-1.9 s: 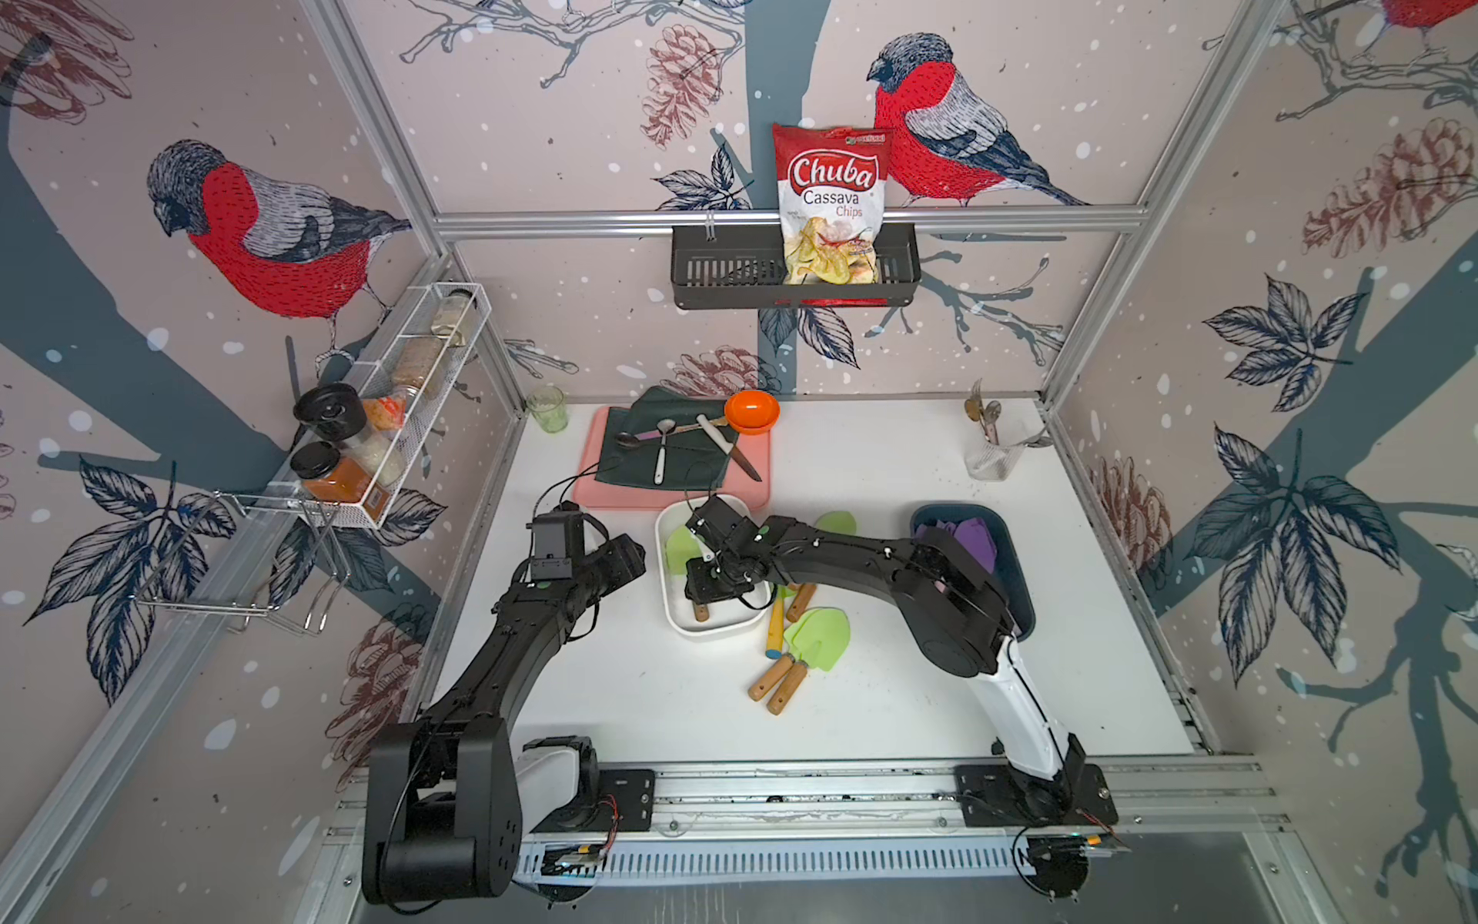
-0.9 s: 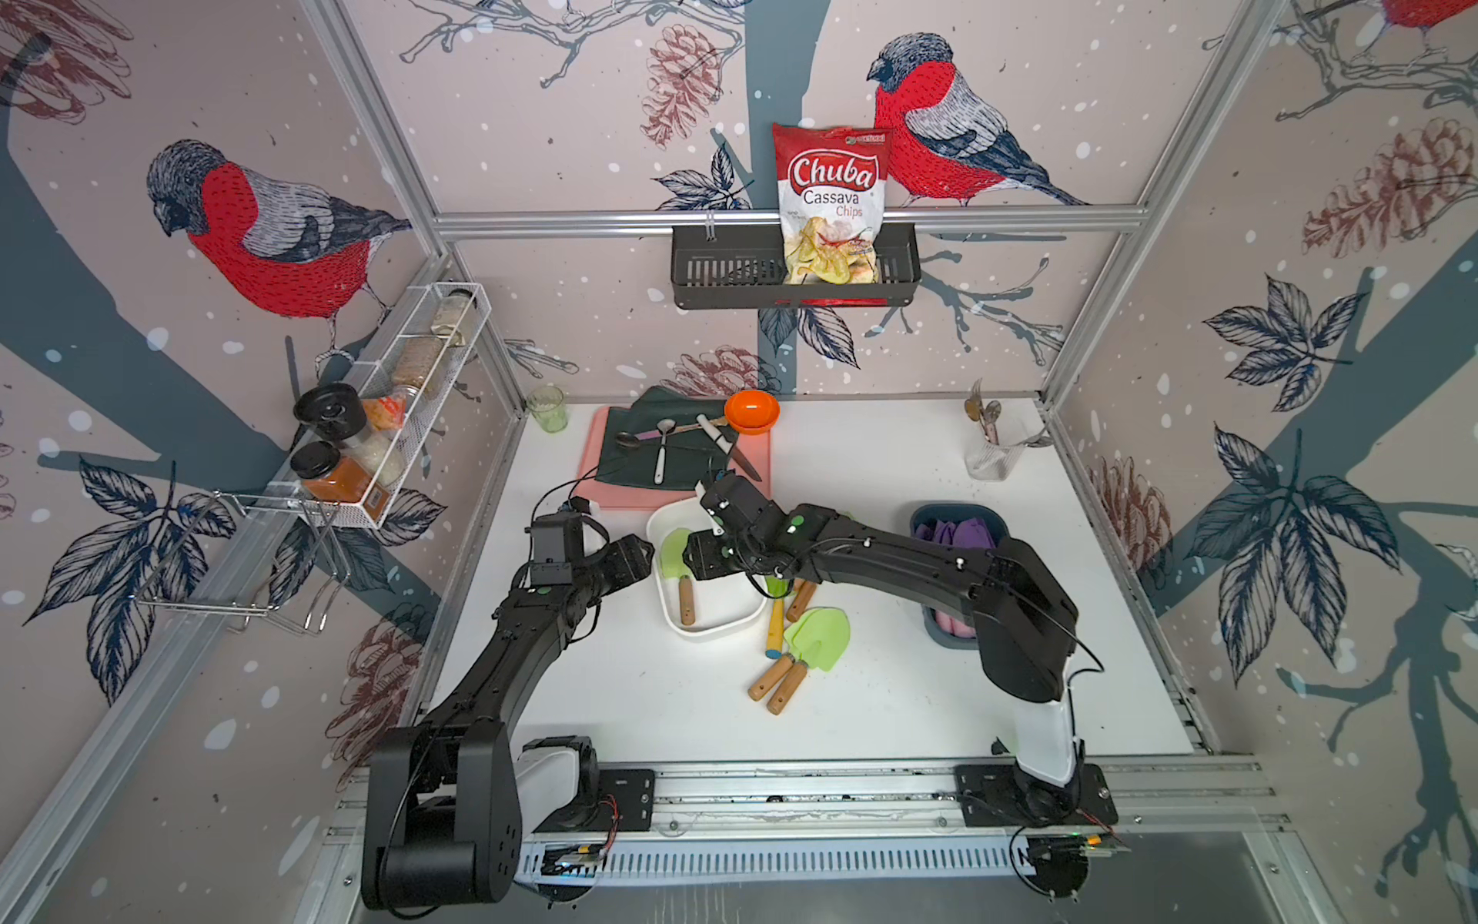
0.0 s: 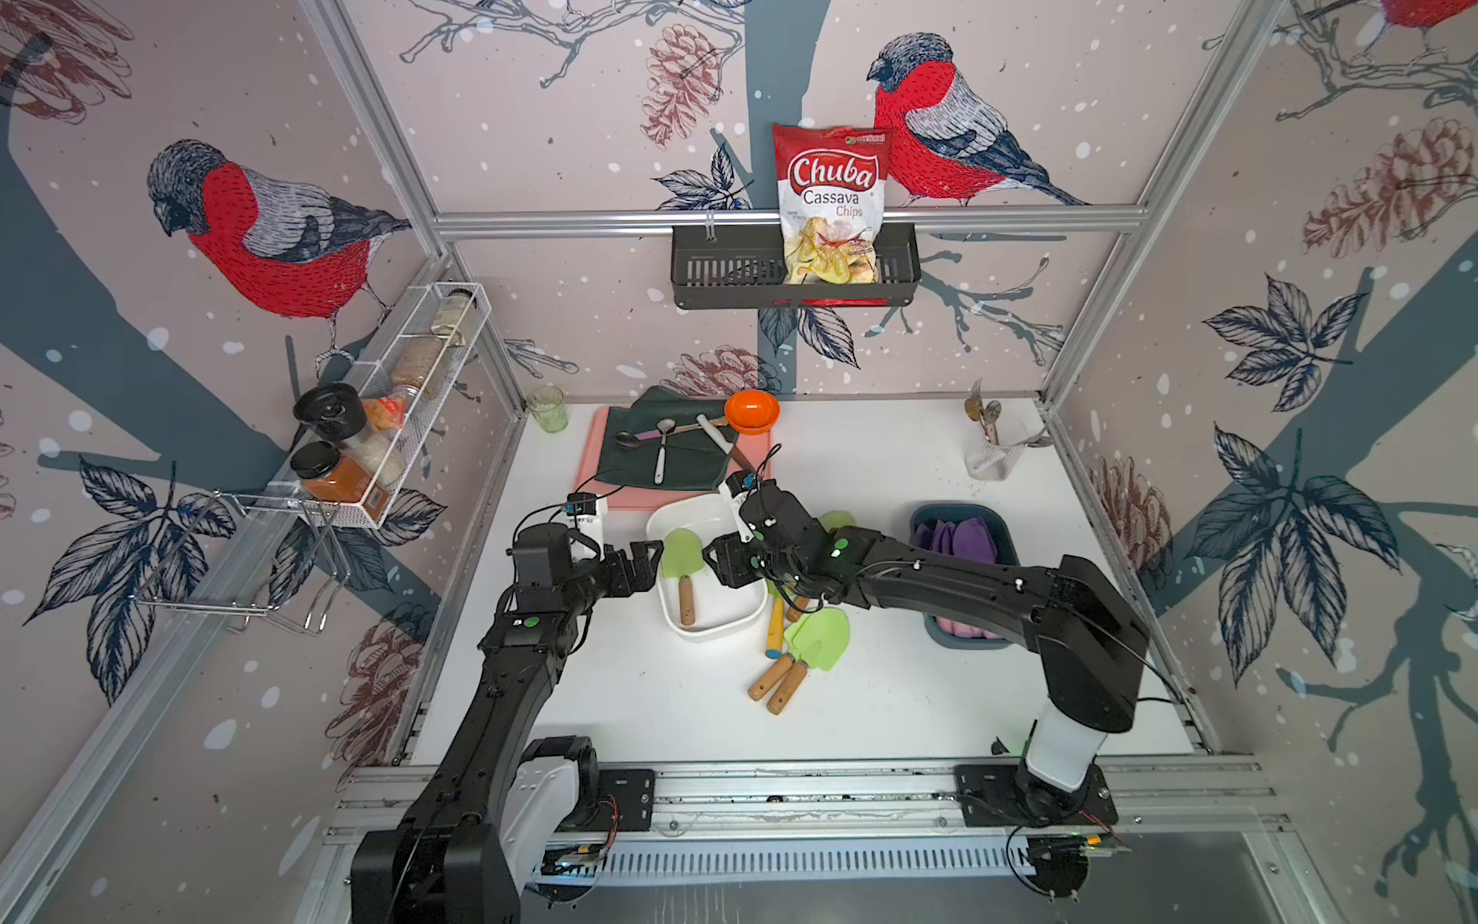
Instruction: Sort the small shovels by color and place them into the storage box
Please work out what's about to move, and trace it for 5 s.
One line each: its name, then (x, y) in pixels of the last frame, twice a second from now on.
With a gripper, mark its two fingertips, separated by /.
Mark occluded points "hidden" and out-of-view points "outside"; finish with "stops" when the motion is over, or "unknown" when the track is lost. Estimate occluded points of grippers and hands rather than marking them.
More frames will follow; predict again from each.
green shovel with wooden handle: (820, 554) (820, 554) (820, 554) (820, 554) (820, 554) (822, 552) (824, 545) (774, 520) (723, 541) (715, 554) (721, 563)
robot's right gripper: (703, 556)/(728, 547) (742, 571)/(767, 566) (810, 617)/(837, 618) (828, 560)/(853, 565) (805, 549)/(826, 552) (804, 562)/(826, 564) (818, 555)/(829, 556) (779, 527)/(791, 526) (717, 557)/(728, 554) (714, 564)/(725, 562) (718, 574)/(730, 572)

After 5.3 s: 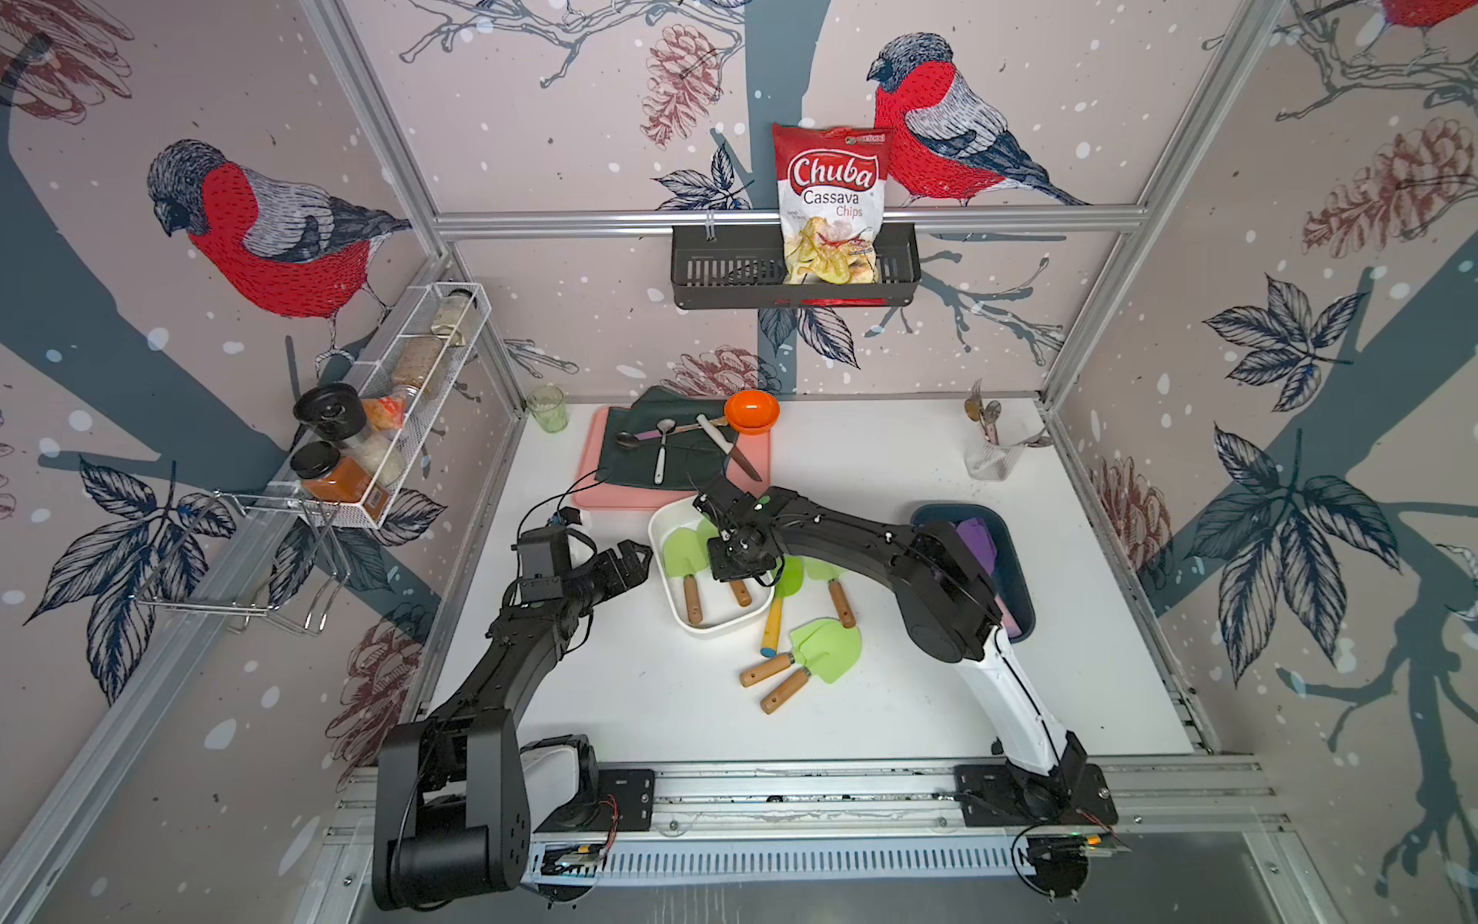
white storage box: (711, 566) (711, 565) (709, 564) (688, 566) stops
green shovel with yellow handle: (778, 594) (778, 594) (778, 594) (778, 594) (778, 594) (778, 594) (778, 594) (776, 594) (782, 573) (750, 571) (708, 575)
robot's left gripper: (609, 571)/(650, 551) (614, 571)/(654, 552) (615, 566)/(654, 547) (600, 546)/(645, 533) (610, 531)/(657, 526) (749, 535)/(786, 550) (770, 588)/(795, 598) (771, 602)/(779, 605) (787, 575)/(796, 578) (682, 556)/(691, 556) (678, 575)/(686, 574)
robot's right gripper: (719, 573)/(735, 570) (711, 548)/(738, 543) (739, 554)/(769, 555) (707, 576)/(736, 576) (720, 552)/(750, 553) (860, 563)/(889, 573) (887, 585)/(914, 598) (887, 592)/(913, 605) (884, 584)/(910, 597) (830, 567)/(858, 575) (792, 567)/(820, 570)

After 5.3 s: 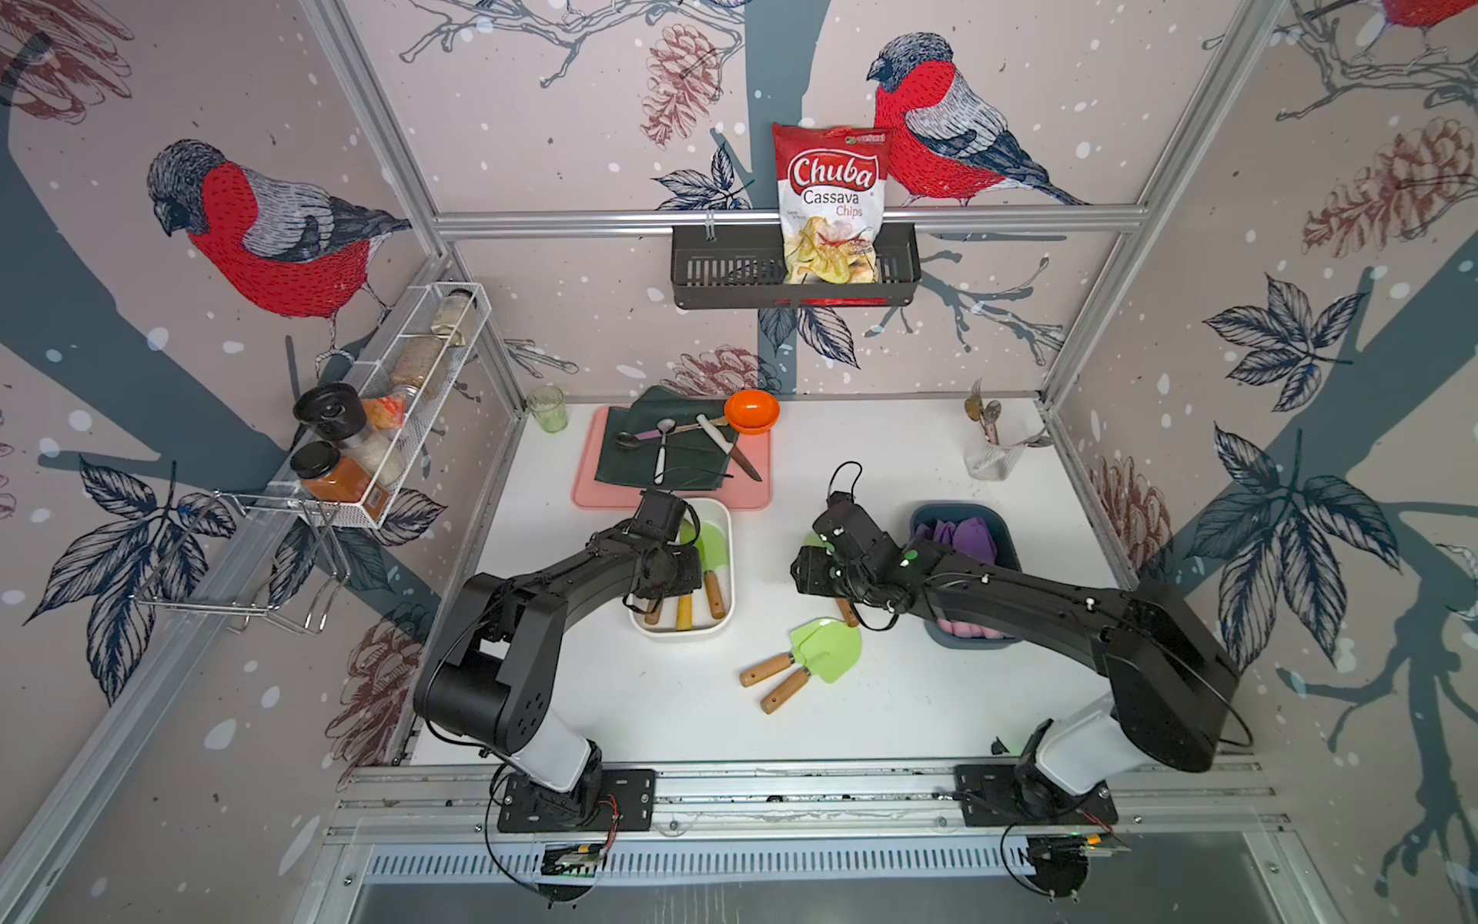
green shovel with wooden handle: (831, 577) (831, 577) (831, 577) (831, 577) (831, 577) (826, 581) (819, 592) (822, 592) (834, 581) (815, 557) (760, 559)
robot's left gripper: (682, 582)/(691, 580) (682, 583)/(695, 580) (675, 560)/(702, 556) (678, 544)/(717, 562) (679, 549)/(718, 574) (678, 552)/(716, 577) (679, 557)/(718, 580) (681, 556)/(718, 580) (681, 558)/(719, 581) (695, 548)/(730, 566) (716, 542)/(738, 545)
robot's right gripper: (792, 570)/(821, 572) (792, 570)/(822, 573) (798, 560)/(827, 563) (825, 546)/(852, 549) (833, 561)/(861, 560) (829, 581)/(854, 577) (821, 593)/(848, 587) (843, 608)/(868, 599) (855, 617)/(871, 611) (824, 597)/(835, 591) (772, 602)/(783, 594)

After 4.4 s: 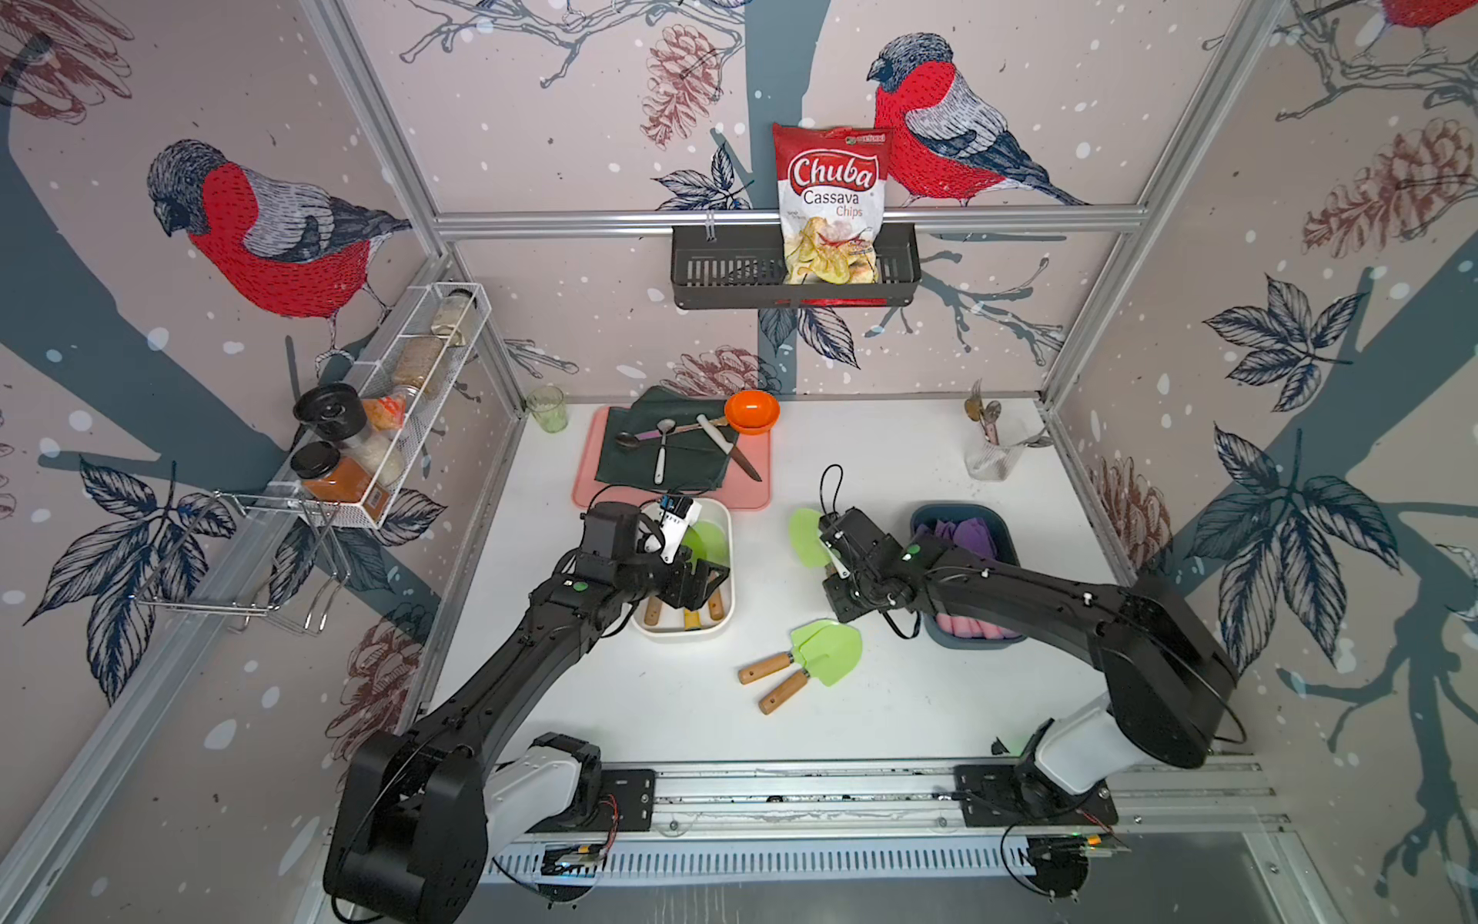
green shovel with wooden handle: (822, 557) (767, 559) (755, 564) (757, 571) (760, 573) (730, 561) (687, 553) (670, 555) (673, 569) stops
robot's left gripper: (691, 553)/(726, 572) (714, 542)/(739, 546) (733, 543)/(735, 543) (738, 549)/(739, 549) (741, 552)/(742, 553) (674, 512)/(704, 519) (589, 506)/(635, 502) (583, 509)/(629, 504) (584, 511)/(630, 506) (618, 515)/(659, 518) (735, 578)/(757, 609)
robot's right gripper: (835, 597)/(847, 592) (775, 601)/(787, 593) (763, 603)/(775, 594) (765, 605)/(784, 590) (763, 594)/(768, 590) (730, 583)/(738, 579) (680, 567)/(690, 567) (663, 571)/(672, 572) (660, 576)/(680, 579) (711, 547)/(733, 549) (836, 564)/(859, 571)

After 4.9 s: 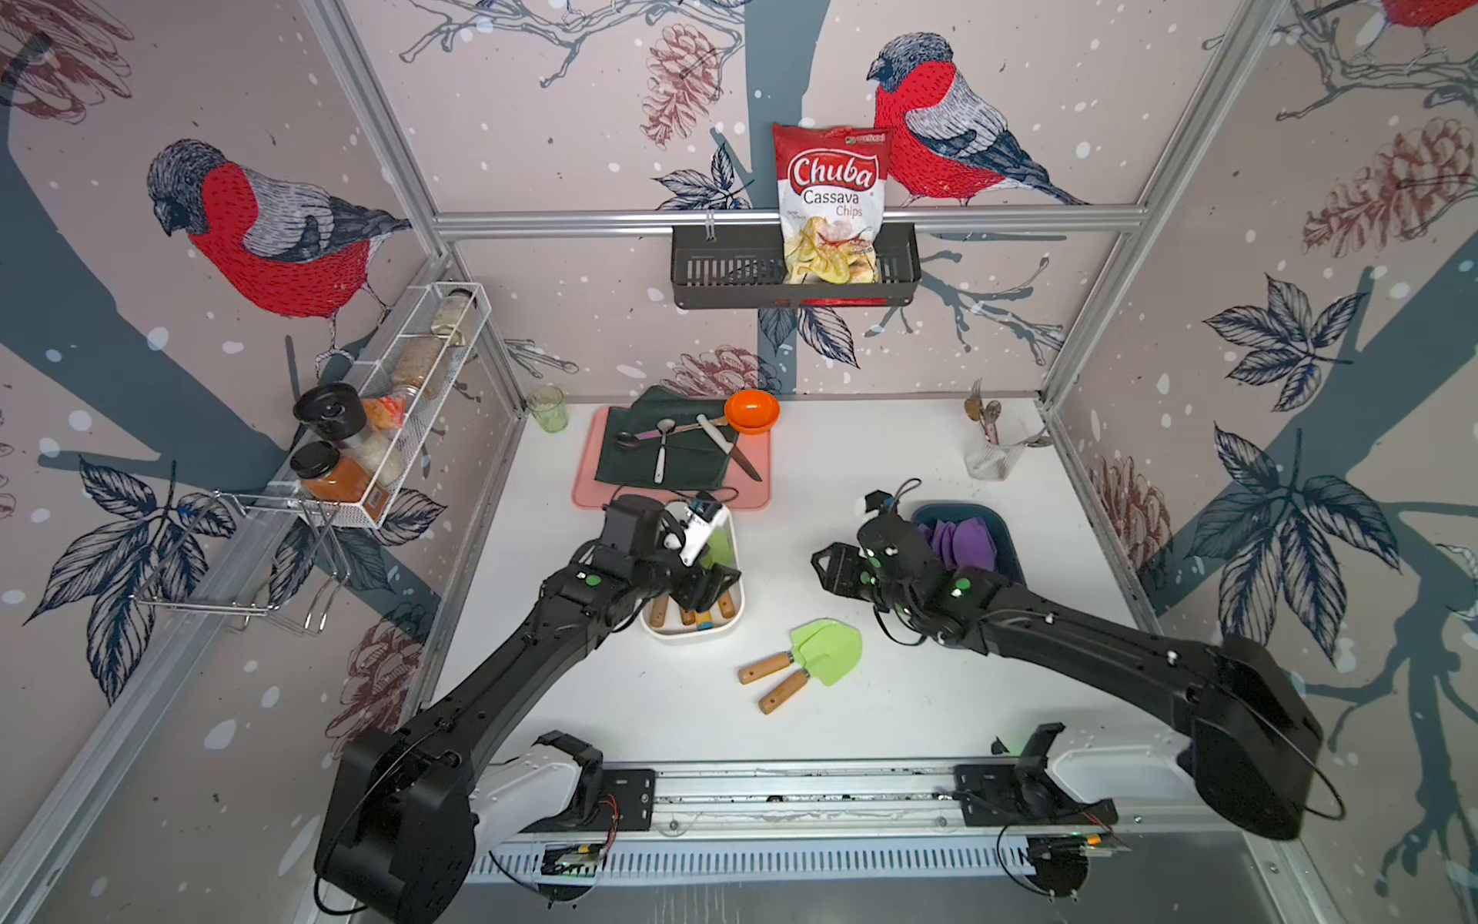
green shovel with wooden handle: (794, 651) (794, 651) (794, 651) (804, 629) (760, 552) (695, 546) (700, 564) stops
robot's left gripper: (708, 549)/(737, 574) (764, 634)/(773, 667) (777, 644)/(784, 672) (782, 627)/(786, 639) (756, 547)/(767, 554) (692, 564)/(704, 562) (702, 579)/(714, 573) (700, 579)/(715, 572) (702, 536)/(725, 541) (768, 592)/(777, 620) (789, 648)/(788, 679)
robot's right gripper: (812, 559)/(835, 564) (862, 582)/(884, 590) (875, 591)/(896, 600) (891, 591)/(912, 602) (896, 590)/(917, 602) (882, 586)/(904, 597) (881, 587)/(902, 598) (880, 588)/(902, 598) (881, 583)/(903, 594) (894, 585)/(916, 596) (900, 590)/(921, 601)

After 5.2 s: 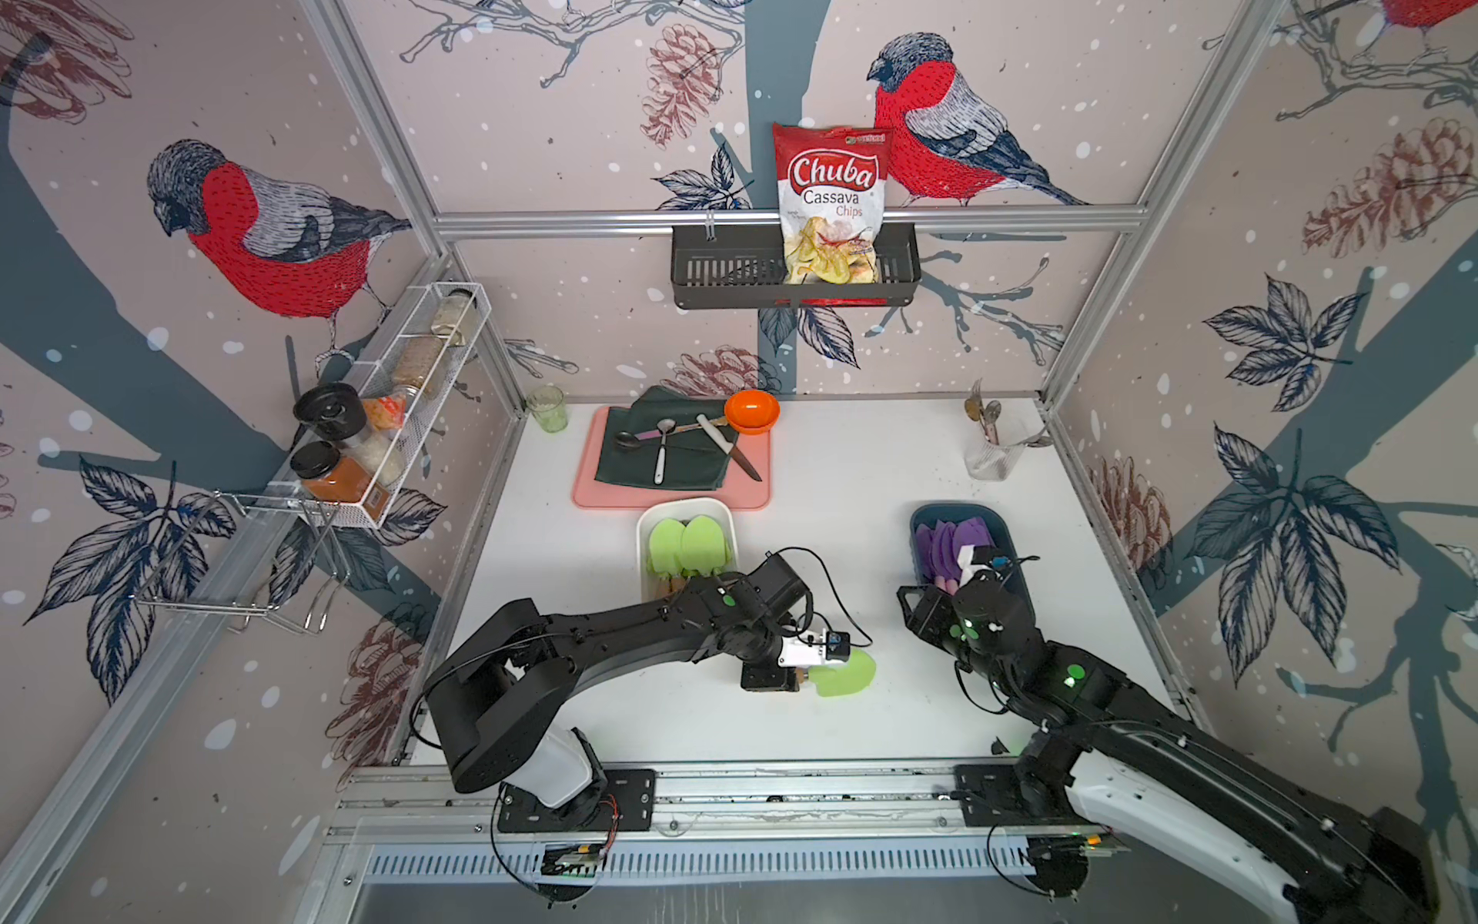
dark blue box with purple shovels: (972, 575) (972, 575) (972, 575) (972, 575) (972, 575) (972, 575) (972, 575) (972, 575) (958, 575) (903, 574) (852, 573)
green shovel with wooden handle: (815, 672) (831, 675) (817, 614) (711, 549) (699, 557) (697, 566) stops
robot's left gripper: (797, 657)/(795, 689) (805, 665)/(805, 673) (790, 611)/(794, 625) (691, 560)/(703, 564) (680, 580)/(693, 579) (679, 589)/(698, 586) (667, 572)/(697, 568) (630, 552)/(664, 546) (625, 553)/(659, 546) (614, 557)/(649, 549) (625, 549)/(661, 538)
robot's right gripper: (900, 591)/(922, 602) (901, 591)/(922, 603) (902, 590)/(923, 602) (891, 588)/(913, 599) (889, 586)/(910, 597) (887, 587)/(909, 598) (891, 575)/(913, 586) (941, 549)/(967, 563) (892, 558)/(916, 565) (823, 570)/(846, 570) (775, 557)/(800, 559)

